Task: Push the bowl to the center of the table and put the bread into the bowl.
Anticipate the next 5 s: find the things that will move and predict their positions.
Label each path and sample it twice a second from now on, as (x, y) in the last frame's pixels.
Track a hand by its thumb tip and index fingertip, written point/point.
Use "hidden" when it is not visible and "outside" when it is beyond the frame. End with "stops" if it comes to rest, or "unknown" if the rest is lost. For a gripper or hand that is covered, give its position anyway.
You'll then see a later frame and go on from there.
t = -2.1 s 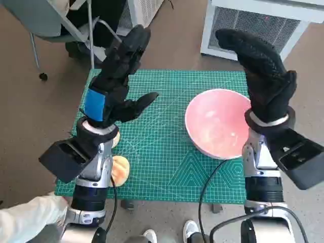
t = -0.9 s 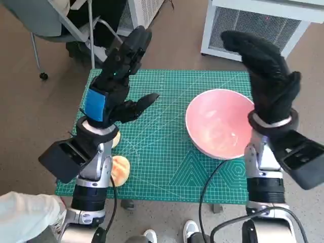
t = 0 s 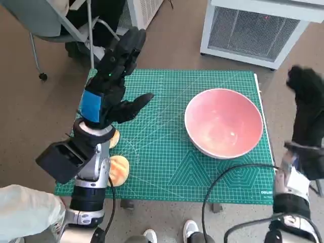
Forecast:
pink bowl: (224, 124) (224, 124) (224, 124) (211, 121) (202, 120) (194, 118) (188, 116) stops
left: (153, 95)/(143, 31) (152, 94)/(142, 31) (149, 93)/(139, 31) (146, 95)/(136, 34) (139, 98)/(129, 37) (133, 101)/(122, 40) (124, 106)/(115, 47) (106, 119)/(110, 69) (89, 132)/(106, 92) (91, 142)/(112, 108) (94, 143)/(115, 114)
right: (323, 89)/(293, 68) (315, 103)/(281, 89) (293, 97)/(263, 90) (279, 89)/(250, 84) (271, 81)/(242, 76) (265, 73)/(233, 69) (263, 68)/(226, 60) (278, 69)/(222, 49) (294, 71)/(218, 37) (290, 78)/(213, 42) (293, 88)/(212, 47)

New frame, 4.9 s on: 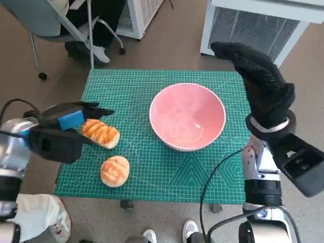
oblong striped bread: (101, 133) (101, 135) (100, 138) (109, 117) (125, 79) (147, 93) (169, 108) (187, 119) (189, 122) stops
left: (94, 143)/(114, 112) (94, 144)/(117, 123) (95, 146)/(116, 129) (105, 126)/(125, 108) (121, 92)/(142, 69) (139, 101)/(164, 78) (157, 110)/(187, 86) (165, 121)/(199, 95) (136, 136)/(170, 106) (111, 153)/(144, 119) (100, 174)/(132, 140)
right: (292, 85)/(212, 46) (299, 99)/(211, 52) (300, 98)/(211, 52) (301, 98)/(212, 53) (302, 99)/(213, 53) (305, 101)/(215, 54) (308, 103)/(218, 54) (310, 105)/(220, 55) (311, 109)/(220, 56) (312, 110)/(220, 58) (309, 104)/(217, 57)

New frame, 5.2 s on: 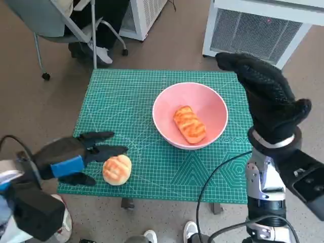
round bread bun: (115, 171) (115, 171) (116, 169) (112, 154) (120, 112) (159, 85) (167, 97) (167, 117) stops
left: (95, 183)/(128, 149) (109, 187)/(136, 158) (114, 181)/(136, 160) (109, 166)/(130, 147) (119, 126)/(139, 104) (158, 102)/(179, 80) (169, 104)/(193, 77) (172, 113)/(199, 78) (173, 101)/(180, 44) (174, 89)/(161, 9) (166, 90)/(154, 12)
right: (308, 102)/(216, 56) (306, 100)/(214, 56) (308, 101)/(215, 56) (308, 102)/(216, 56) (307, 99)/(215, 55) (305, 97)/(214, 53) (308, 99)/(217, 53) (313, 100)/(220, 53) (317, 87)/(225, 41) (320, 74)/(230, 29) (314, 68)/(225, 25)

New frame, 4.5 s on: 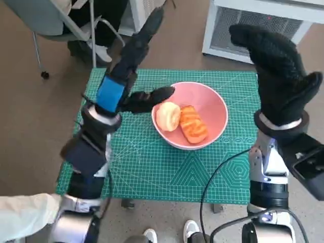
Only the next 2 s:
left: (174, 89)/(161, 9) (166, 90)/(154, 12) (160, 91)/(148, 15) (155, 90)/(144, 14) (150, 88)/(141, 12)
right: (320, 74)/(230, 29) (314, 68)/(225, 25) (308, 63)/(220, 22) (302, 60)/(217, 21) (299, 59)/(215, 20)

